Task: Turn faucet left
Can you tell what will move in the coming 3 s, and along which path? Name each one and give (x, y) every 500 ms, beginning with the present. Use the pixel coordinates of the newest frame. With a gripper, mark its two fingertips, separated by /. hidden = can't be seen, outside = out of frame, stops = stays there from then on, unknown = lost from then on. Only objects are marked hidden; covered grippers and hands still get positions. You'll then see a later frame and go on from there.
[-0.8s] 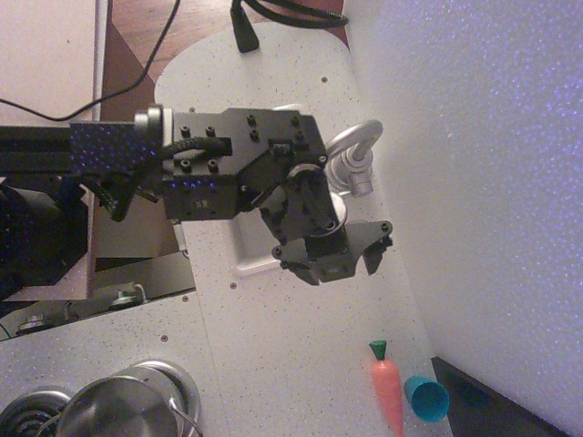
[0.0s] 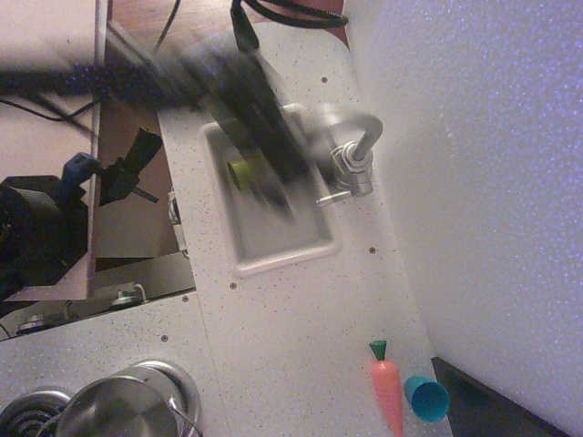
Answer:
silver faucet: (343, 152) (349, 137) stops
black robot gripper: (292, 221)/(338, 196) (263, 160)/(307, 138) (250, 162)/(291, 142) (246, 167)/(288, 147) stops

